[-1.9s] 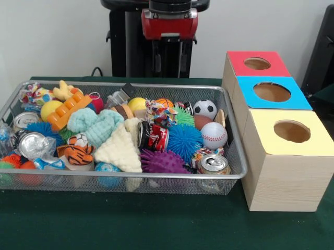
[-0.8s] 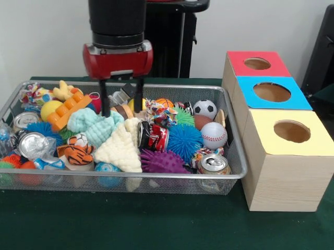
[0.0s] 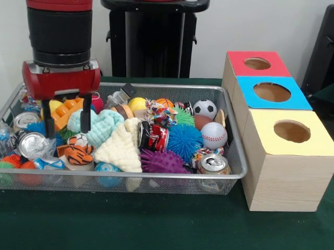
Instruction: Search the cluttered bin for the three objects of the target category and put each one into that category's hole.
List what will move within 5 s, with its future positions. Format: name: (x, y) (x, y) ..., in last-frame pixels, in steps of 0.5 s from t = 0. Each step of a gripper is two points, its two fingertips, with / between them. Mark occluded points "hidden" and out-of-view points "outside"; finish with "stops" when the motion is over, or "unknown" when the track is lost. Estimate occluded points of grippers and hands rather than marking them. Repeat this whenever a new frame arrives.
gripper: (76, 137)/(50, 142) (67, 150)/(40, 155) (70, 150)/(43, 156) (75, 137)/(51, 143) (70, 135)/(46, 142) (68, 140)/(45, 146) (92, 143)/(70, 151) (104, 148)/(84, 157) (109, 151)/(89, 160) (108, 151)/(87, 160) (104, 148)/(83, 157)

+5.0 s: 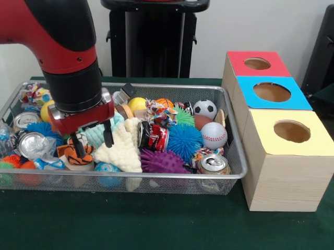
orange plush tiger: (79, 150) (79, 150) (79, 150) (78, 151) (78, 151) (83, 150) (87, 149) (90, 143) (111, 98) (178, 58) (255, 65)
gripper: (104, 149)/(83, 158) (102, 146)/(81, 154) (88, 147)/(67, 154) (76, 143)/(55, 150) (76, 144)/(56, 150) (87, 146)/(67, 154) (97, 150)/(78, 157) (89, 152)/(87, 152) (104, 110)/(102, 110) (173, 58)/(171, 59) (257, 70)/(256, 70)

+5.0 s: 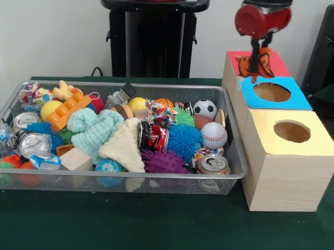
orange plush tiger: (255, 65) (258, 66) (245, 57) (252, 50) (262, 54) (264, 55) (264, 55) (263, 55) (259, 62) (256, 69) (255, 70)
gripper: (257, 70)/(256, 70) (261, 72)/(260, 73) (244, 61)/(243, 61) (253, 54)/(252, 54) (267, 60)/(266, 60) (266, 61)/(265, 62) (266, 61)/(265, 62) (265, 62)/(264, 62) (257, 71)/(256, 72) (252, 80)/(251, 80) (251, 80)/(250, 81)

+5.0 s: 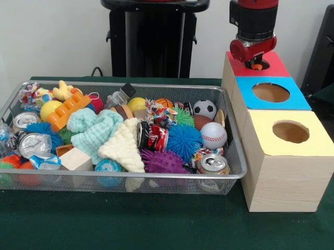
orange plush tiger: (255, 70) (257, 69) (255, 69) (255, 68) (255, 65) (257, 64) (258, 64) (256, 63) (256, 62) hidden hidden
gripper: (251, 80)/(250, 81) (258, 75)/(249, 80) (251, 77)/(250, 78) (251, 76)/(250, 76) (251, 72)/(251, 72) (260, 66)/(249, 71) (260, 66)/(249, 71) (252, 67)/(252, 67) (259, 62)/(252, 66) (263, 60)/(252, 65) (263, 58)/(252, 64)

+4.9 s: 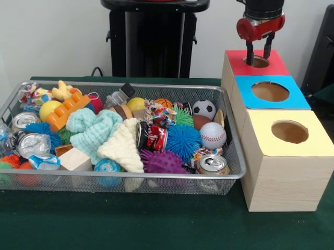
gripper: (263, 59)/(252, 65) (256, 52)/(244, 57) (229, 43)/(229, 43) (222, 42)/(217, 43) (193, 57)/(173, 60) (139, 85)/(118, 90) (97, 86)/(78, 92) (68, 69)/(49, 76) (47, 65)/(28, 72) (65, 78)/(49, 86) (80, 87)/(67, 96)

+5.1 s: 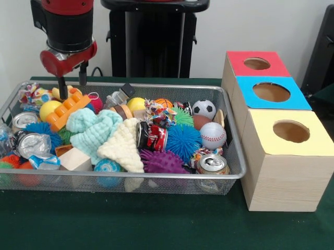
gripper: (79, 90)/(66, 99) (73, 91)/(61, 101) (73, 91)/(61, 101) (76, 90)/(65, 100) (81, 91)/(70, 101) (81, 91)/(71, 102) (79, 92)/(70, 102) (76, 90)/(67, 100) (64, 85)/(54, 95) (54, 80)/(43, 90) (55, 81)/(45, 90)

